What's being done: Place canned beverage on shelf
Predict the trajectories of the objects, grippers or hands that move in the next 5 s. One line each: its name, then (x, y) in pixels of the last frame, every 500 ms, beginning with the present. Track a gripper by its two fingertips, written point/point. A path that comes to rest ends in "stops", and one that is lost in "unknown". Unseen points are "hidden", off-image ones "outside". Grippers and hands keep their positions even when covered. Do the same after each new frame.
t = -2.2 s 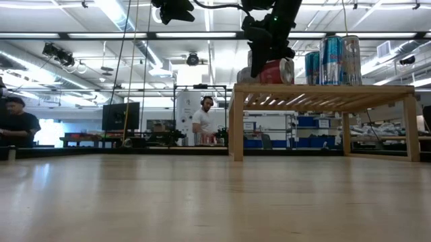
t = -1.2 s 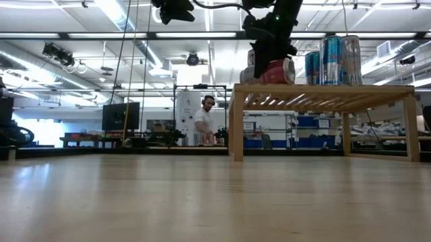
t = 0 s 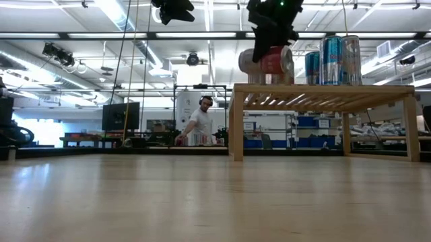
pink and white beverage can: (266, 61) (257, 33) (263, 34) (273, 44) (285, 55) (291, 63) stops
robot's right gripper: (257, 61)/(267, 63) (248, 33)/(261, 34) (249, 29)/(266, 29) (260, 41)/(279, 40) (272, 48)/(294, 45) (279, 62)/(301, 59) (278, 63)/(300, 60) (278, 65)/(300, 63) (278, 66)/(300, 64) stops

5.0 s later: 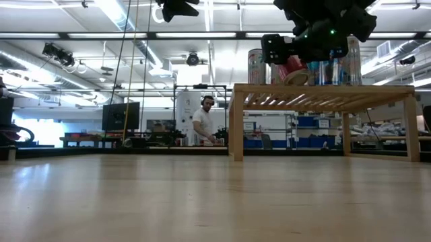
pink and white beverage can: (289, 65) (288, 64) (287, 64) (287, 64) (286, 64) (285, 67) (283, 69) stops
robot's right gripper: (277, 68)/(299, 67) (276, 69)/(298, 67) (274, 69)/(297, 68) (274, 69)/(297, 67) (273, 69)/(297, 68) (271, 74)/(294, 73) (271, 75)/(293, 74) (268, 72)/(288, 69) (268, 69)/(288, 65) stops

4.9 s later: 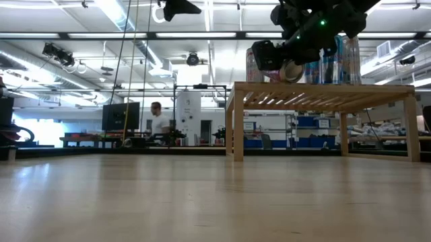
pink and white beverage can: (281, 69) (280, 69) (280, 69) (280, 65) (281, 59) (281, 52) hidden hidden hidden hidden hidden
robot's left gripper: (203, 10)/outside (201, 20)/outside (202, 19)/outside (206, 13)/outside (207, 13)/outside (213, 24)/outside (231, 12)/outside (238, 3)/outside outside outside outside
robot's right gripper: (267, 69)/(287, 65) (266, 69)/(286, 66) (265, 68)/(286, 65) (266, 68)/(287, 64) (265, 66)/(285, 62) (266, 56)/(287, 52) (260, 25)/(280, 25) outside outside outside outside

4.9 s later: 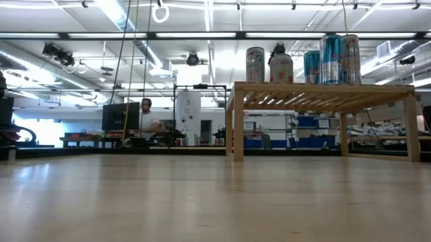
pink and white beverage can: hidden hidden hidden hidden hidden hidden (234, 1) (226, 3) (221, 4) (216, 3) (213, 2)

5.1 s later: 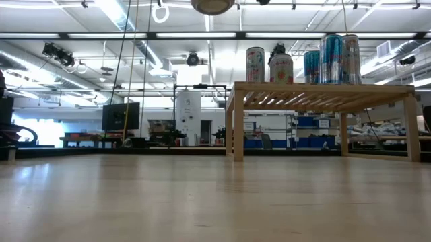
pink and white beverage can: (213, 1) (214, 1) (215, 1) (215, 1) (216, 1) (217, 1) (218, 2) (224, 6) (235, 15) (249, 18) (264, 26)
robot's right gripper: outside outside outside outside outside outside outside outside/(225, 6) (226, 10)/(238, 20) (241, 12)/(255, 21) (257, 29)/(272, 33)

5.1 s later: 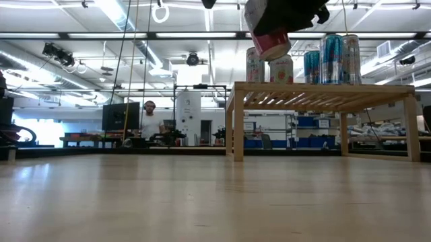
pink and white beverage can: (267, 28) hidden hidden hidden hidden (306, 14) (309, 30) (311, 44) (306, 52) (305, 56) (306, 57)
robot's right gripper: (258, 32)/(274, 34) (243, 24)/(257, 27) outside outside outside (300, 13)/(299, 29) (304, 28)/(306, 40) (303, 43)/(311, 50) (298, 58)/(308, 61) (294, 63)/(308, 66) (293, 64)/(309, 67)

